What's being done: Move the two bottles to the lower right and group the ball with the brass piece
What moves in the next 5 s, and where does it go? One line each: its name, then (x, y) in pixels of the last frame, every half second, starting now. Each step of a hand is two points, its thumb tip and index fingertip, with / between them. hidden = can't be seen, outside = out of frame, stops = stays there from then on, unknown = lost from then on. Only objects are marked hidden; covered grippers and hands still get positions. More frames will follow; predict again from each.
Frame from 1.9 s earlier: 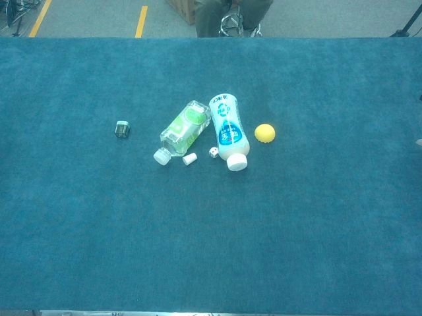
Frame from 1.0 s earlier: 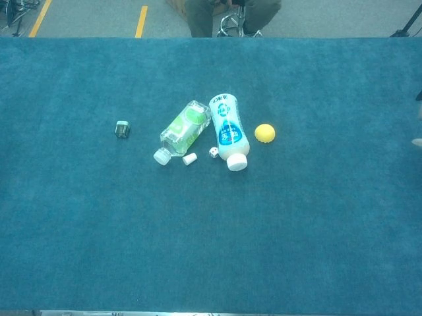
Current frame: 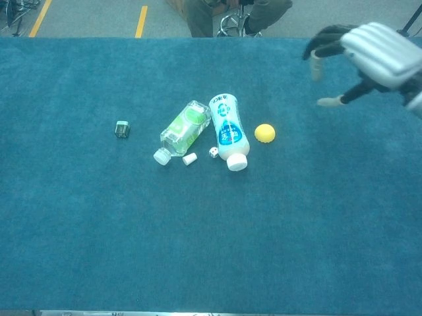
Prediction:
white bottle with blue label: (229, 130) (229, 130) (229, 130) (229, 130) (229, 131) (229, 132) (232, 134) (241, 136) (243, 137) (247, 138) (247, 128)
right robot hand: (319, 102)/(316, 80) (268, 114)/(258, 97) (255, 129)/(208, 97) (251, 135)/(202, 106) (248, 142)/(201, 118) (246, 147)/(207, 129) (251, 149)/(216, 134) (261, 149)/(225, 135) (262, 152)/(226, 139) (260, 152)/(230, 138) (259, 142)/(230, 126)

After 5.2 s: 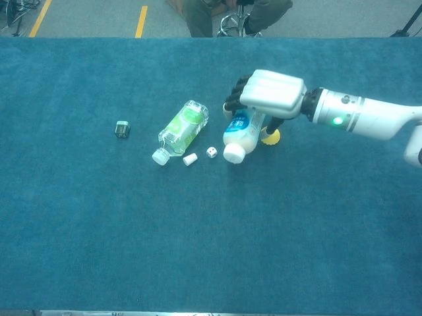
white bottle with blue label: (247, 122) (274, 136) (307, 170) (317, 197) (315, 201) stops
right robot hand: (258, 136)/(230, 118) (288, 152)/(255, 133) (323, 186)/(286, 164) (332, 211)/(290, 188) (324, 199)/(261, 162) (290, 145)/(235, 109) (250, 121)/(202, 87) (219, 119)/(174, 87) (204, 125)/(167, 101) (200, 135)/(170, 115) (199, 140)/(178, 122)

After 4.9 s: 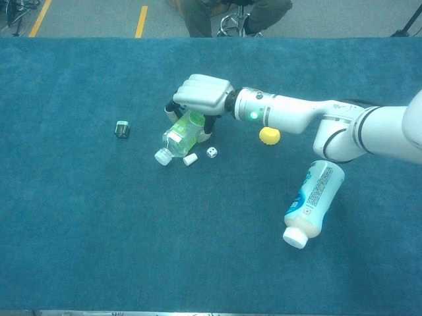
clear bottle with green label: (185, 133) (189, 127) (194, 115) (207, 116) (224, 139) (248, 166) (269, 182) (272, 189) (273, 192) stops
right robot hand: (198, 140)/(177, 122) (203, 135)/(183, 116) (208, 124)/(190, 102) (220, 128)/(201, 103) (237, 151)/(215, 125) (262, 176)/(237, 153) (284, 191)/(258, 168) (292, 194)/(251, 167) (295, 177)/(235, 140) (279, 136)/(248, 108) (276, 138)/(253, 118)

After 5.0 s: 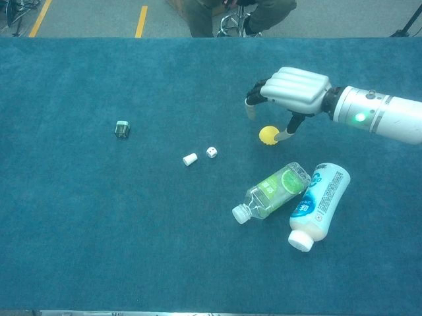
yellow ball: (270, 136) (270, 136) (270, 136) (270, 136) (268, 134) (258, 123) (224, 109) (190, 108) (185, 131) (178, 136) (174, 142)
right robot hand: (276, 138)/(253, 118) (282, 145)/(260, 130) (284, 142)/(263, 126) (278, 142)/(259, 128) (277, 142)/(260, 128) (267, 132)/(250, 116) (232, 118)/(216, 101) (198, 118)/(182, 100) (193, 141)/(177, 124) (193, 137)/(164, 111) (202, 113)/(158, 61)

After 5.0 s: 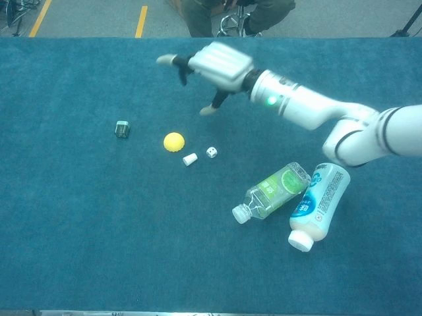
left robot hand: outside (17, 140)/(24, 103) (65, 132)/(73, 103) (91, 123)/(100, 97) (104, 133)/(114, 106) (112, 136)/(120, 111) (117, 138)/(123, 115) (118, 138)/(123, 118) (122, 137)/(125, 119) (122, 137)/(124, 120) (121, 138)/(122, 122)
right robot hand: (202, 113)/(158, 61) (251, 61)/(219, 9) (326, 26)/(310, 0) (338, 30)/(323, 0) (338, 35)/(323, 0) (340, 37)/(327, 0) (341, 40)/(330, 0) (343, 42)/(332, 0) (343, 44)/(334, 0) (343, 46)/(337, 0) (342, 47)/(338, 1)

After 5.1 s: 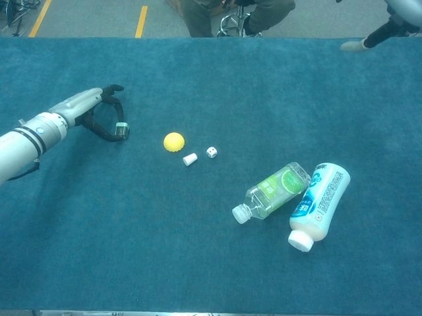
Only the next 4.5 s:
small dark piece with teal cap: (122, 130) (131, 132) (144, 141) (153, 147) (162, 148) (167, 151) stops
left robot hand: (121, 138)/(122, 122) (130, 140)/(130, 124) (143, 149)/(144, 132) (152, 155)/(153, 138) (160, 156)/(162, 138) (166, 159)/(169, 141) (159, 151)/(168, 123) (121, 123)/(137, 71) (21, 87)/(29, 24) outside
right robot hand: (342, 47)/(338, 1) (347, 42)/(343, 0) (351, 39)/(347, 0) (353, 41)/(349, 0) (354, 43)/(351, 0) (355, 44)/(351, 0) (361, 38)/(357, 0) (372, 25)/(368, 0) outside outside

